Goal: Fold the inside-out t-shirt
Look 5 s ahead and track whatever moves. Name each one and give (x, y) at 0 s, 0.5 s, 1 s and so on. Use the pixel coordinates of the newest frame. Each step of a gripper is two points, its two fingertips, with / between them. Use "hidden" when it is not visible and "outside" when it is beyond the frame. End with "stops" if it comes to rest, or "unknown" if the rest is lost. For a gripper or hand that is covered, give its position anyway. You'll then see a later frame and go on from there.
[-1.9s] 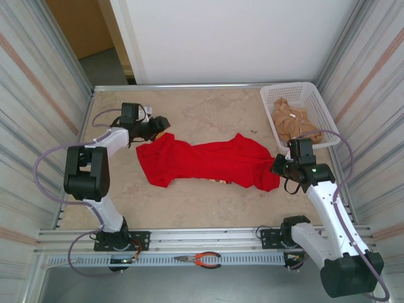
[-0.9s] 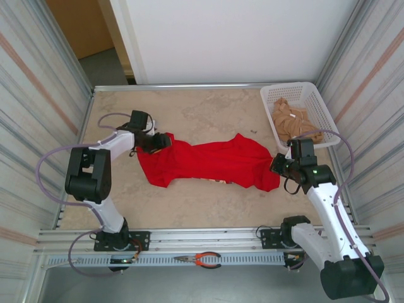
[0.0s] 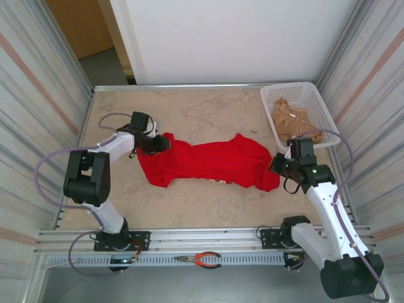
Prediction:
red t-shirt: (206, 161) (206, 161) (206, 156) (205, 150) (201, 116) (205, 118) (206, 91) (209, 74) (213, 109) (204, 82) (197, 74)
robot's left gripper: (164, 150)/(170, 148) (166, 151)/(171, 149) (168, 153)/(169, 152) (149, 116)/(149, 116) (104, 68)/(104, 68) (97, 67)/(97, 67) (110, 61)/(110, 61) (86, 52)/(86, 52) (85, 51)/(85, 50) (123, 65)/(123, 65) (109, 28)/(109, 28)
robot's right gripper: (274, 163)/(274, 163) (274, 163)/(274, 163) (274, 163)/(274, 163) (283, 138)/(283, 138) (303, 90)/(303, 90) (327, 71)/(327, 71) (306, 54)/(306, 54) (324, 54)/(324, 54) (338, 44)/(338, 44) (282, 52)/(282, 52) (287, 16)/(287, 16)

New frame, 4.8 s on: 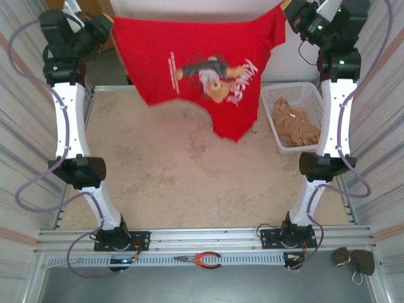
red t-shirt: (199, 65) (194, 86) (200, 132) (201, 137) stops
robot's left gripper: (111, 21)/(111, 21) (128, 107)/(128, 107) (134, 170)/(134, 170) (132, 178)/(132, 178) (124, 170)/(129, 161) (147, 157)/(154, 149) (151, 174)/(157, 166) (145, 162)/(152, 155) (148, 175)/(155, 167) (149, 178)/(155, 170) (147, 174)/(154, 166)
robot's right gripper: (285, 5)/(285, 5) (256, 105)/(256, 105) (254, 173)/(254, 173) (253, 188)/(253, 188) (244, 177)/(255, 182) (248, 167)/(255, 172) (246, 177)/(254, 182) (255, 175)/(266, 183) (256, 185)/(263, 191) (265, 180)/(266, 180) (246, 173)/(257, 178)

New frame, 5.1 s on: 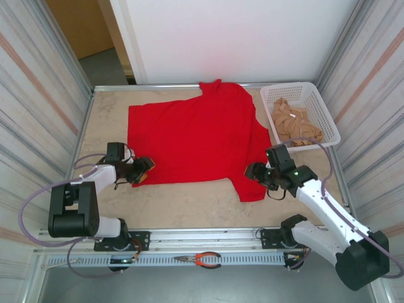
robot's left gripper: (147, 174)/(154, 166) (146, 175)/(153, 167) (144, 174)/(151, 166) (143, 170)/(150, 162) (143, 170)/(150, 162) (144, 169)/(150, 161) (137, 160)/(143, 151) (134, 189)/(140, 179) (133, 193)/(139, 182) (134, 190)/(139, 182) (133, 183)/(133, 183)
robot's right gripper: (248, 173)/(259, 179) (260, 195)/(267, 200) (260, 197)/(260, 197) (262, 193)/(267, 197) (258, 195)/(265, 200) (258, 198)/(258, 198) (261, 200)/(266, 205) (265, 186)/(275, 195) (258, 189)/(268, 197) (255, 190)/(263, 195) (259, 189)/(259, 189)

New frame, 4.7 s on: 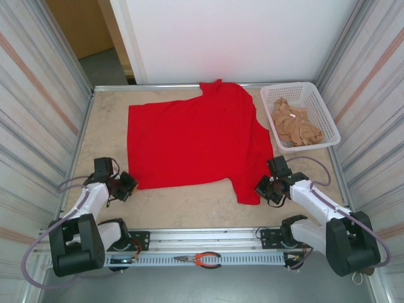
red t-shirt: (202, 141) (200, 140) (201, 148) (200, 150) (201, 150) (201, 151) (202, 151) (204, 152) (205, 152) (205, 152) (204, 146)
robot's left gripper: (137, 186)/(137, 185) (130, 181)/(130, 181) (129, 186)/(129, 186) (129, 187)/(129, 186) (128, 186)/(128, 186) (128, 184)/(128, 184) (128, 184)/(128, 184) (128, 184)/(128, 183) (128, 181)/(128, 181) stops
robot's right gripper: (259, 192)/(259, 192) (261, 192)/(261, 192) (259, 205)/(259, 205) (245, 199)/(259, 206) (272, 175)/(281, 186) (264, 166)/(272, 173) (273, 171)/(273, 171) (266, 172)/(276, 181) (257, 202)/(270, 210) (250, 216)/(258, 220) (254, 188)/(254, 188)

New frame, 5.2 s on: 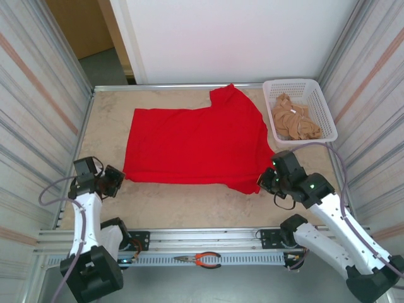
red t-shirt: (204, 142) (204, 139) (204, 137) (204, 136) (204, 136) (204, 136) (203, 148) (203, 152) stops
robot's left gripper: (124, 176)/(124, 176) (122, 168)/(122, 168) (126, 152)/(126, 151) (124, 140)/(130, 132) (130, 172)/(135, 164) (134, 168)/(135, 167) (132, 181)/(132, 181) (127, 186)/(132, 175) (127, 175)/(134, 164) stops
robot's right gripper: (261, 181)/(261, 181) (260, 165)/(260, 165) (258, 148)/(258, 148) (250, 135)/(261, 142) (258, 164)/(270, 171) (261, 171)/(261, 171) (267, 183)/(267, 183) (263, 182)/(269, 187) (247, 180)/(255, 184) (249, 180)/(249, 180) (239, 154)/(242, 156)

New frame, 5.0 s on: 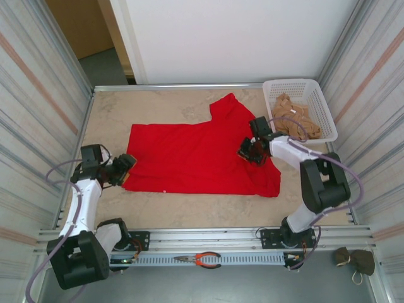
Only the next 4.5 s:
robot's left gripper: (129, 173)/(135, 162) (130, 174)/(137, 163) (132, 172)/(139, 162) (132, 172)/(139, 162) (132, 172)/(139, 162) (132, 172)/(139, 162) (133, 172)/(139, 161) (133, 171)/(139, 161) (134, 174)/(140, 163) (136, 178)/(143, 167)
robot's right gripper: (239, 154)/(242, 156) (246, 142)/(256, 147) (260, 165)/(270, 171) (258, 156)/(258, 156) (244, 138)/(253, 144) (234, 156)/(240, 158) (235, 156)/(236, 156) (227, 149)/(227, 149) (228, 148)/(240, 150) (255, 171)/(264, 176)

